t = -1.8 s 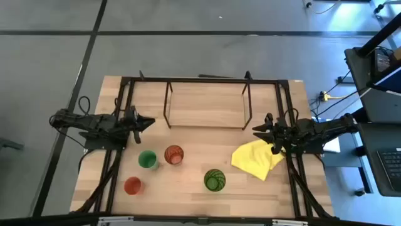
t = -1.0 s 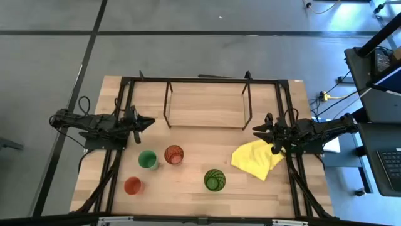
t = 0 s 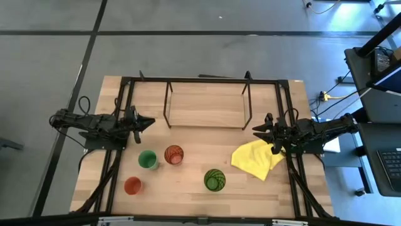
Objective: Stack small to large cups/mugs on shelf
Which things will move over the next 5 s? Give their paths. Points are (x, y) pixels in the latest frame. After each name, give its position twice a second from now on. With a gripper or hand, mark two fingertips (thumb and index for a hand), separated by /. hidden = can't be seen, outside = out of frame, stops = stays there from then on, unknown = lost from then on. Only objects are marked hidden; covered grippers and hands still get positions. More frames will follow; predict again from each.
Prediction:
human hand: outside outside (236, 159)/(244, 150) (237, 136)/(245, 131) (238, 144)/(247, 138) outside outside outside outside outside outside
robot's right gripper: (253, 134)/(252, 129) (253, 134)/(252, 129) (253, 134)/(252, 129) (253, 134)/(252, 129) (253, 134)/(252, 129) (253, 134)/(252, 129) (253, 134)/(252, 129) (253, 134)/(252, 129) (253, 134)/(252, 129) (262, 125)/(261, 121) (274, 116)/(273, 111)

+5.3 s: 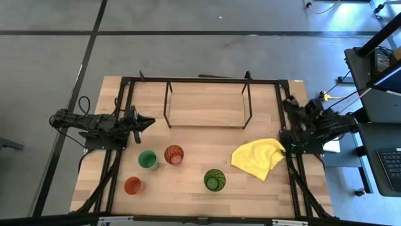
robot's right gripper: (284, 106)/(282, 102) (260, 112)/(262, 109) (223, 112)/(224, 109) (210, 156)/(210, 153) (227, 171)/(226, 165) (225, 175)/(224, 169) (211, 170)/(212, 164) (213, 169)/(215, 164) (217, 172)/(219, 168) stops

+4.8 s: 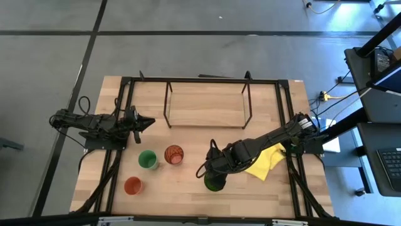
green patterned glass: (214, 180) (214, 178) (215, 158) (216, 125) (216, 107) (222, 109) (236, 110) (235, 103) stops
robot's right gripper: (218, 172)/(220, 167) (217, 169)/(219, 166) (218, 163)/(218, 163) (221, 118)/(221, 118) (226, 96)/(226, 96) (224, 116)/(224, 116) (247, 107)/(248, 107) (244, 96)/(245, 96) (239, 98)/(239, 98) stops

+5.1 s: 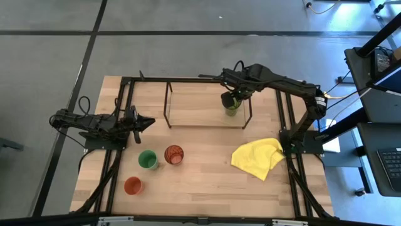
robot's right gripper: (239, 98)/(239, 97) (238, 99)/(238, 99) (236, 101)/(241, 98) (234, 98)/(240, 95) (204, 100)/(209, 96) (188, 146)/(191, 141) (185, 177)/(187, 171) (187, 184)/(190, 178) (182, 172)/(186, 167) (168, 195)/(170, 189) (152, 203)/(150, 199)

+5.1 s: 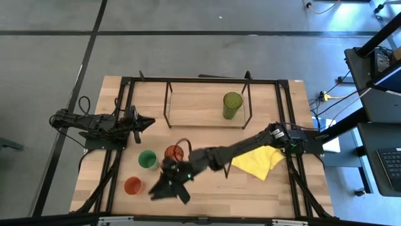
green plastic cup: (148, 160) (148, 160) (148, 160) (148, 160) (148, 160) (148, 160) (148, 160) (148, 160) (148, 160) (152, 152) (169, 131)
robot's left gripper: (155, 120)/(155, 121) (155, 119)/(155, 120) (149, 115)/(148, 116) (143, 108)/(142, 109) (143, 134)/(143, 135) (145, 140)/(144, 141) (142, 151)/(142, 153) (146, 150)/(146, 154) (149, 149)/(149, 153) (151, 144)/(151, 144) (168, 118)/(168, 118)
robot's right gripper: (150, 197)/(148, 193) (139, 136)/(136, 131) (137, 115)/(137, 109) (138, 120)/(137, 114) (147, 113)/(149, 108) (195, 113)/(200, 108) (213, 122)/(219, 117) (214, 123)/(219, 118) (214, 124)/(219, 119) (215, 128)/(220, 123) (221, 132)/(226, 127)

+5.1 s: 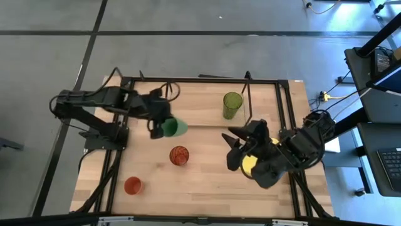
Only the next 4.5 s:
green plastic cup: (174, 127) (198, 114) (208, 106) (210, 106) (212, 106) stops
robot's left gripper: (174, 116)/(174, 116) (201, 102)/(201, 102) (207, 101)/(207, 101) (211, 97)/(211, 97) (211, 98)/(211, 99) (213, 98)/(213, 99) (212, 95)/(212, 97) (212, 91)/(213, 93) (209, 90)/(210, 91) (203, 88)/(204, 89)
robot's right gripper: (222, 135)/(228, 129) (225, 146)/(230, 141) (221, 148)/(226, 143) (221, 146)/(226, 142) (221, 146)/(226, 142) (221, 146)/(227, 142) (220, 143)/(226, 139) stops

